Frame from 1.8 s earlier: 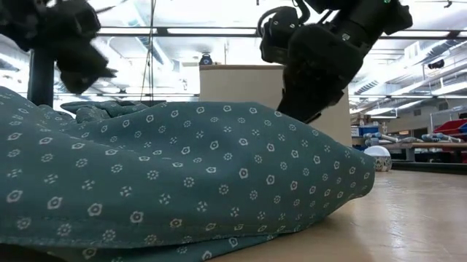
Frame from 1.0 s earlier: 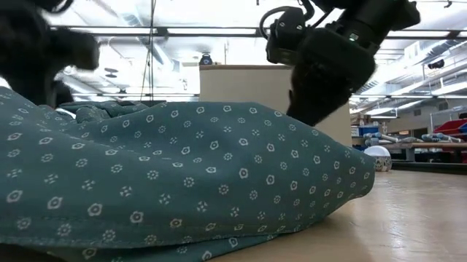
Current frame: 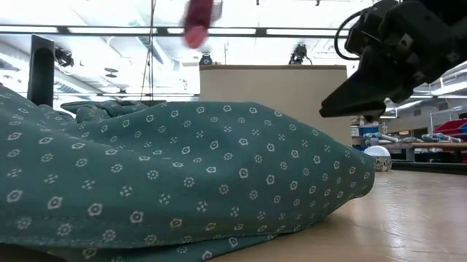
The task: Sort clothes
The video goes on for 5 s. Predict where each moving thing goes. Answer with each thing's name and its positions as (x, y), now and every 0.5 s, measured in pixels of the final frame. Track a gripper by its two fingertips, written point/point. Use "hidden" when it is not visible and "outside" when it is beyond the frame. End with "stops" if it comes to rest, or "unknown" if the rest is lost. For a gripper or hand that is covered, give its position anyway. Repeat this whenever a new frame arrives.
red sock: (199, 10) (225, 37) (251, 63) hidden hidden hidden hidden hidden hidden hidden hidden
robot's left gripper: outside (266, 28)/(267, 28) (256, 55)/(259, 50) (224, 26)/(227, 21) (182, 8)/(183, 1) (141, 31)/(142, 23) (132, 53)/(133, 45) (117, 84)/(118, 77) (67, 120)/(68, 113) (27, 154)/(30, 149) (27, 124)/(27, 124)

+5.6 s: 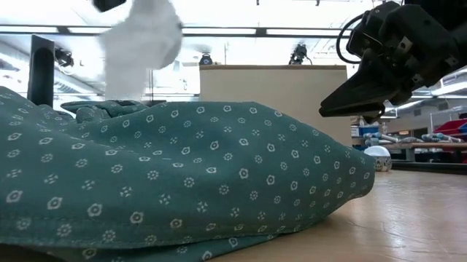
white sock: (139, 47) (214, 23) (271, 49) hidden hidden hidden hidden hidden hidden hidden hidden
teal patterned shirt: (166, 176) (166, 176) (166, 176) (166, 176) (166, 176) (166, 176) (166, 176) (166, 176) (166, 175) (165, 169) (143, 162)
robot's left gripper: (150, 3)/(150, 3) outside (269, 23)/(269, 23) (286, 110)/(288, 108) (280, 104)/(286, 98) (250, 33)/(253, 26) (203, 7)/outside (156, 68)/(151, 64) (114, 142)/(105, 138) (178, 55)/(178, 55) outside
robot's right gripper: (322, 107)/(320, 113) (322, 107)/(320, 113) (323, 110)/(321, 116) (324, 111)/(322, 117) (324, 112)/(322, 117) (321, 105)/(319, 111) (321, 105)/(319, 111) (322, 105)/(320, 111) (321, 103)/(319, 110) (319, 98)/(317, 105) (305, 54)/(302, 64)

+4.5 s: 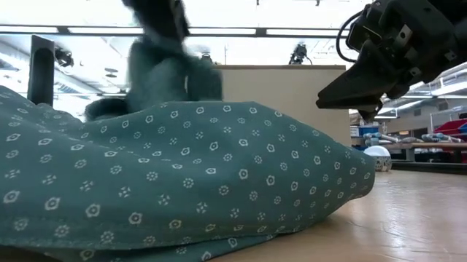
teal patterned shirt: (165, 169) (143, 162) (122, 156) (101, 149) (115, 129) (119, 109) (172, 99) (252, 101) (313, 115) (312, 121) (312, 122)
large white cloth: hidden hidden hidden hidden hidden hidden hidden (114, 164) (125, 167) stops
robot's left gripper: (178, 55)/(178, 55) outside outside outside outside outside (136, 28)/(136, 28) (130, 69)/(130, 69) (122, 95)/(122, 95) stops
robot's right gripper: (319, 98)/(317, 105) (305, 54)/(302, 64) (234, 15)/(237, 42) outside/(134, 21) (169, 3)/(169, 3) outside outside outside outside (258, 80)/(259, 80) (253, 121)/(263, 125)

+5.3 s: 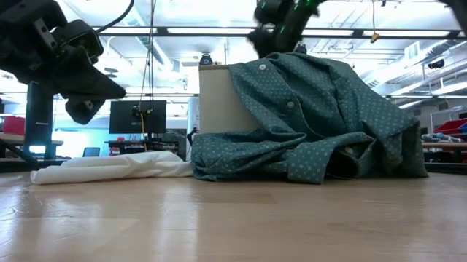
teal patterned shirt: (312, 122) (312, 122) (312, 122) (312, 122) (295, 125) (264, 125) (254, 105) (255, 101) (258, 113) stops
large white cloth: (125, 167) (125, 167) (125, 167) (125, 167) (125, 167) (117, 167) stops
robot's right gripper: (258, 84)/(267, 91) (297, 17)/(305, 28) outside/(354, 7) (393, 93)/(401, 94) (338, 148)/(345, 151) (283, 121)/(283, 121) outside outside (259, 85)/(260, 85) (244, 131)/(249, 133) (258, 57)/(265, 63)

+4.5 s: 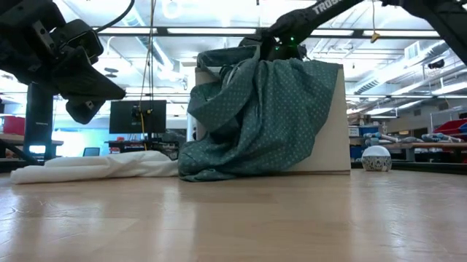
teal patterned shirt: (258, 118) (258, 116) (258, 116) (258, 116) (258, 116) (257, 116) (257, 100) (260, 62) (273, 49) (282, 65) (292, 79)
robot's right gripper: (244, 131)/(249, 133) (258, 57)/(265, 63) (292, 24)/(297, 34) (329, 50)/(334, 61) (314, 170)/(321, 175) (239, 181)/(249, 176) (209, 136)/(211, 136) (229, 22)/(229, 22) outside (252, 27)/(252, 27) (277, 74)/(277, 74)

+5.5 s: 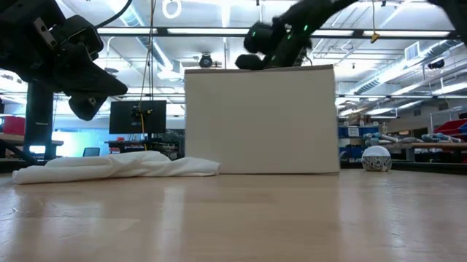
beige storage box: (261, 120) (241, 119) (241, 119) (242, 119) (248, 117) stops
large white cloth: (115, 167) (107, 168) (107, 168) (107, 168) (103, 168) (102, 168) (102, 168) (102, 168) (105, 162) (119, 144) (164, 102)
robot's left gripper: (124, 88)/(124, 88) (124, 88)/(124, 88) (124, 87)/(124, 87) (124, 86)/(124, 86) (124, 87)/(124, 87) (124, 88)/(124, 88) (116, 105)/(116, 105) (113, 137)/(113, 137) (107, 175)/(106, 174) (146, 104)/(146, 104) (184, 3)/(184, 3)
robot's right gripper: (254, 126)/(254, 126) (231, 112)/(231, 112) (238, 107)/(238, 107) (250, 139)/(250, 139) (270, 132)/(272, 132) (269, 85)/(275, 89) (307, 33)/(312, 41) (363, 55)/(368, 62) (357, 76)/(362, 85) (351, 69)/(355, 78) (352, 70)/(356, 79)

